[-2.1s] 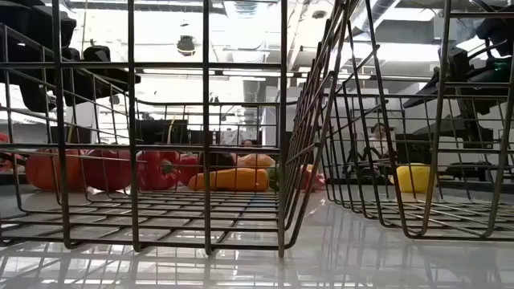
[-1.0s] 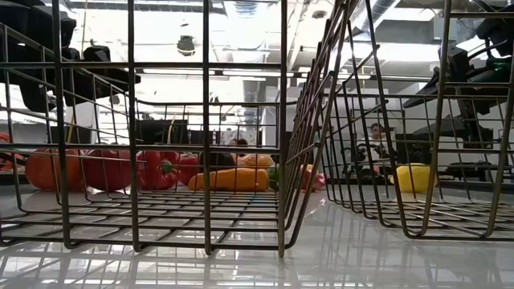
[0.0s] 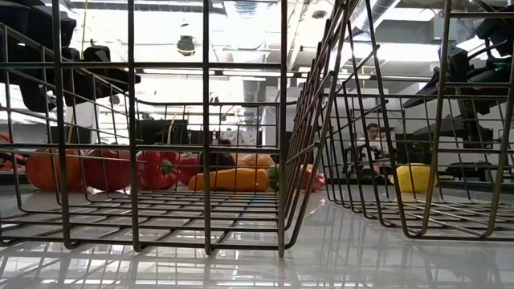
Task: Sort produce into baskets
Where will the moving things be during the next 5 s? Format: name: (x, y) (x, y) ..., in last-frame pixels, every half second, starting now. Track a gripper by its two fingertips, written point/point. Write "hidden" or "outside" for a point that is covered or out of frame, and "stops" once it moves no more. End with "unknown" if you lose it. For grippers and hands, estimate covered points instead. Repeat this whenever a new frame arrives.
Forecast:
robot's left gripper: (139, 82)/(128, 89) (139, 81)/(128, 89) (132, 12)/outside (132, 13)/outside (138, 33)/(130, 7) (141, 49)/(137, 24) (122, 81)/(127, 62) (105, 126)/(112, 109) (101, 105)/(92, 104) (92, 130)/(75, 122) (69, 169)/(48, 171)
robot's right gripper: (403, 107)/(414, 135) (403, 107)/(414, 135) (400, 103)/(412, 133) (395, 76)/(401, 110) (395, 73)/(401, 107) (400, 29)/(394, 67) (377, 10)/(377, 45) outside outside outside outside

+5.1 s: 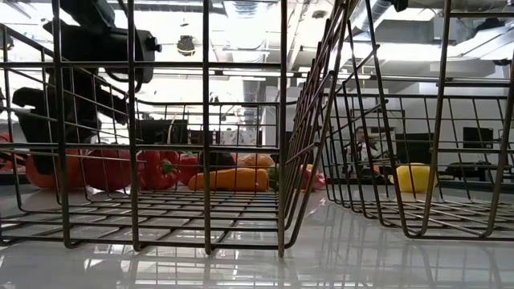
orange pumpkin: (57, 170) (70, 148) (113, 80) (159, 65) (204, 159) (171, 164) (178, 164) stops
dark red apple: (108, 169) (108, 169) (108, 169) (108, 169) (108, 169) (108, 169) (108, 169) (109, 167) (119, 140) (176, 67) (284, 25)
robot's left gripper: (65, 172)/(45, 174) (61, 157)/(45, 157) (119, 85)/(122, 56) (147, 76)/(143, 22) (117, 80)/(114, 48) (90, 124)/(83, 102) (117, 139)/(113, 134) (117, 168)/(108, 177) (111, 152)/(106, 153) (172, 72)/(181, 55) (288, 29)/outside
robot's right gripper: outside outside outside/(346, 1) outside/(347, 5) outside/(347, 6) outside/(347, 6) outside/(347, 8) outside/(347, 8) outside/(347, 7) outside/(346, 10) outside/(351, 7)

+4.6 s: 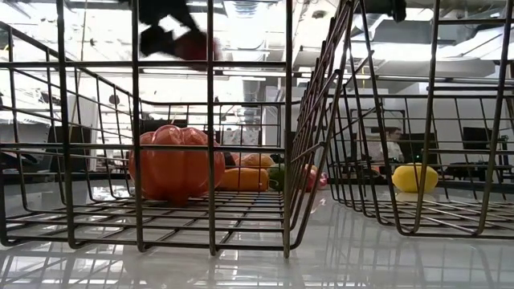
dark red apple: (198, 50) (306, 19) (369, 70) (432, 121) (433, 163) (432, 171) stops
robot's left gripper: (197, 61)/(207, 39) (303, 35)/outside (331, 41)/outside (343, 29)/outside (233, 43)/(233, 13) (149, 116)/(148, 105) (152, 148)/(142, 149) (158, 166)/(136, 171) (167, 166)/(145, 168) (162, 165)/(149, 166) (190, 93)/(187, 83)
robot's right gripper: outside/(346, 13) outside outside outside outside outside outside stops

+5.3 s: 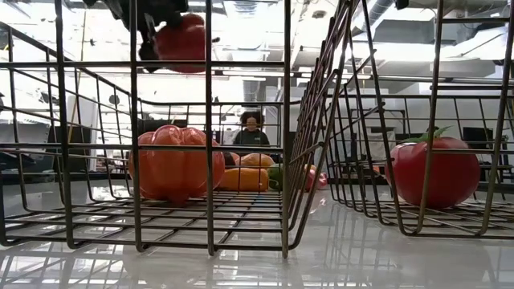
orange pumpkin: (177, 164) (192, 162) (188, 165) stops
dark red apple: (434, 172) (434, 172) (434, 172) (434, 172) (434, 172) (434, 172) (434, 172) (434, 172) (434, 172) (435, 171) (443, 165)
red tomato with green top: hidden hidden hidden hidden hidden hidden hidden hidden (337, 35) (390, 85) hidden
robot's left gripper: (185, 61)/(178, 26) (173, 94)/(176, 69) (185, 133)/(198, 125) (190, 155)/(203, 155) (178, 167)/(189, 170) (182, 160)/(192, 159) (230, 71)/(227, 45) (271, 35)/outside (326, 24)/outside (325, 25)/outside (256, 21)/outside
robot's right gripper: outside outside outside outside outside outside outside outside outside outside (341, 20)/(354, 48)

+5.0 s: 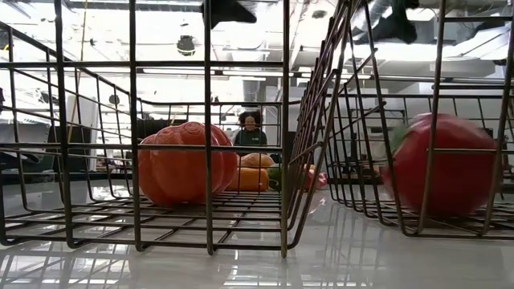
dark red apple: (443, 165) (449, 166) (456, 167) (460, 167) (460, 167) (460, 167) (460, 167) (465, 168) stops
yellow lemon: hidden hidden hidden hidden hidden (366, 38) (389, 27) (389, 111) (378, 171) stops
robot's left gripper: (256, 21)/outside (204, 52)/(208, 27) (165, 86)/(174, 62) (164, 53)/(171, 19) (170, 35)/outside (170, 35)/outside (169, 41)/(176, 5) (169, 40)/(176, 5) (176, 48)/(182, 11) (184, 74)/(194, 40) (179, 82)/(195, 56)
robot's right gripper: (341, 20)/(354, 48) (366, 85)/(379, 101) (385, 141)/(395, 143) (417, 179)/(425, 179) (414, 180)/(419, 180) (369, 96)/(374, 109) outside/(397, 33) (410, 17)/(399, 67) (325, 44)/(334, 78) (298, 88)/(307, 107) (325, 142)/(314, 151)

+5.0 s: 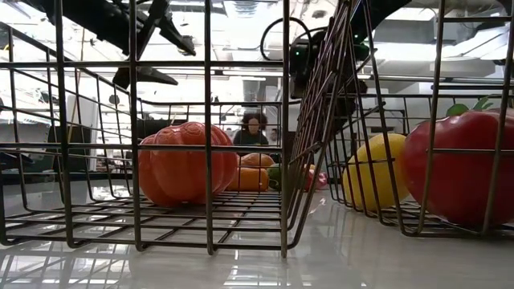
long red chili pepper: (311, 180) (311, 180) (311, 180) (308, 181) (315, 142) (323, 64) (373, 45) (422, 26) (352, 22) (281, 79) (239, 167)
robot's left gripper: (179, 82)/(195, 56) (180, 80)/(196, 53) (182, 80)/(196, 51) (181, 80)/(196, 52) (178, 74)/(192, 45) (173, 66)/(186, 36) (175, 62)/(187, 32) (175, 61)/(187, 32) (175, 60)/(187, 31) (177, 55)/(188, 25) (172, 67)/(186, 37)
robot's right gripper: (325, 142)/(314, 151) (318, 149)/(307, 150) (324, 186)/(306, 184) (321, 190)/(310, 189) (330, 147)/(323, 150) (340, 71)/(332, 83) (402, 20)/(388, 45) (451, 24)/(433, 52) (390, 15)/(377, 42) (289, 37)/(277, 58) (253, 48)/(242, 72)

